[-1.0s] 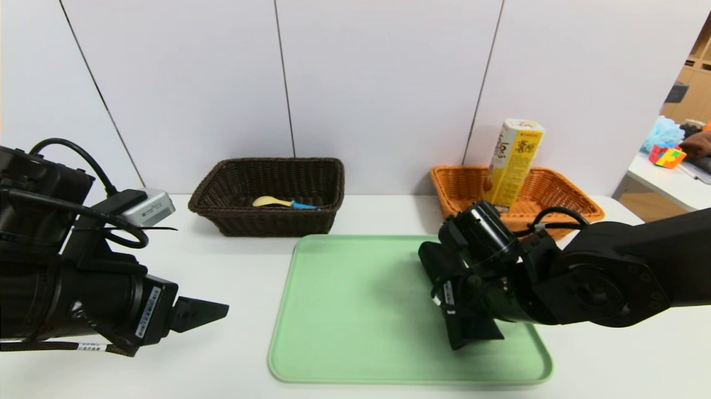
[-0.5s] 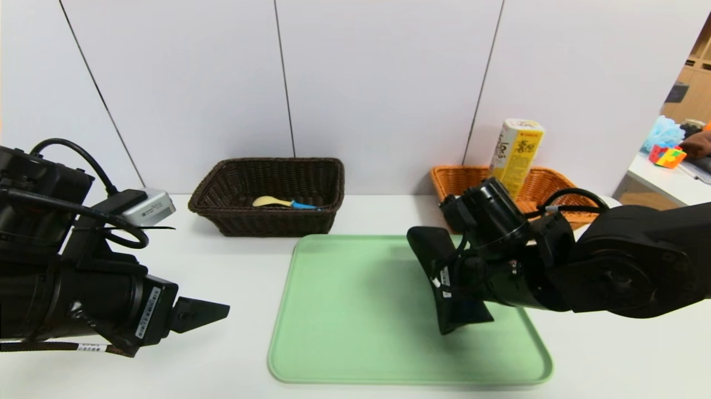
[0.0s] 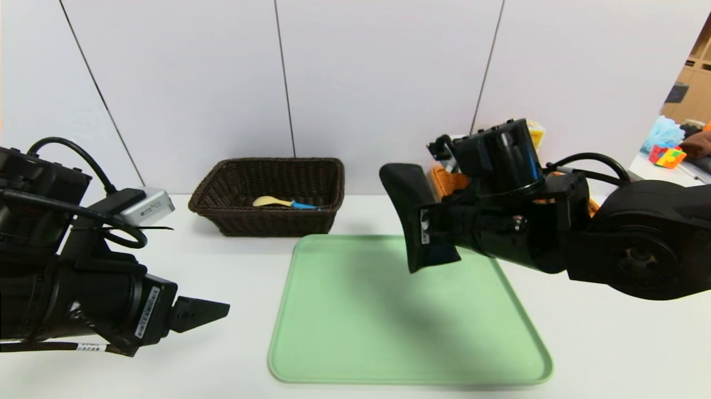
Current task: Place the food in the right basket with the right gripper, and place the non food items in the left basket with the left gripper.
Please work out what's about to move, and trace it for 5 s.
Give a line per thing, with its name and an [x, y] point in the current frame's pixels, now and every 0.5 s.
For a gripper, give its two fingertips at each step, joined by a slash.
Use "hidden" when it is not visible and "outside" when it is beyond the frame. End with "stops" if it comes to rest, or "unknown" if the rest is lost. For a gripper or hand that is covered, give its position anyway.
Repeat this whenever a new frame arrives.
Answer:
black glasses case: [421, 217] [372, 167] [340, 145] [314, 132] [299, 141] [297, 156] [298, 166] [297, 186] [292, 188] stops
robot's left gripper: [171, 291]/[224, 310] [172, 287]/[223, 311] [170, 290]/[221, 316] [171, 285]/[221, 313] [170, 285]/[220, 314] [172, 287]/[222, 315] [171, 286]/[221, 315] [176, 281]/[225, 310] [175, 277]/[224, 306] [175, 275]/[224, 304] [166, 268]/[217, 294]
robot's right gripper: [416, 215]/[434, 212] [371, 168]/[389, 165] [338, 147]/[356, 144] [314, 134]/[331, 132] [299, 138]/[314, 136] [298, 160]/[312, 156] [299, 163]/[313, 160] [290, 166]/[323, 157] [287, 152]/[330, 142] [293, 130]/[342, 122] [332, 107]/[382, 103]

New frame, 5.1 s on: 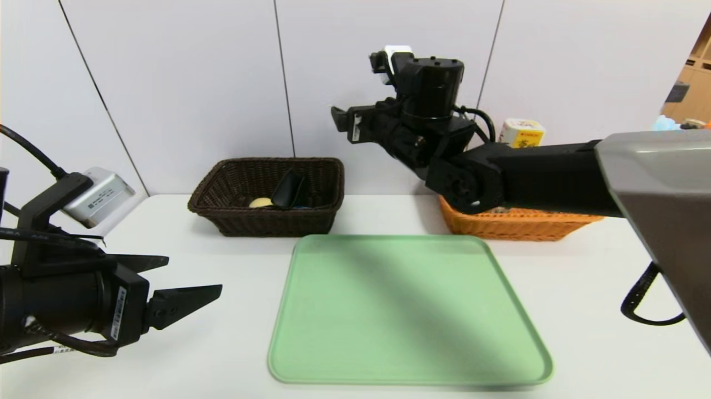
robot's left gripper: [165, 266]/[216, 291] [124, 243]/[179, 268] [78, 243]/[141, 270] [60, 251]/[129, 276] [10, 280]/[90, 304] outside/[61, 372] outside outside outside outside outside
robot's right gripper: [336, 108]/[386, 103] [367, 116]/[423, 108] [428, 156]/[493, 137] [561, 169]/[634, 160] [674, 200]/outside outside outside outside outside outside outside

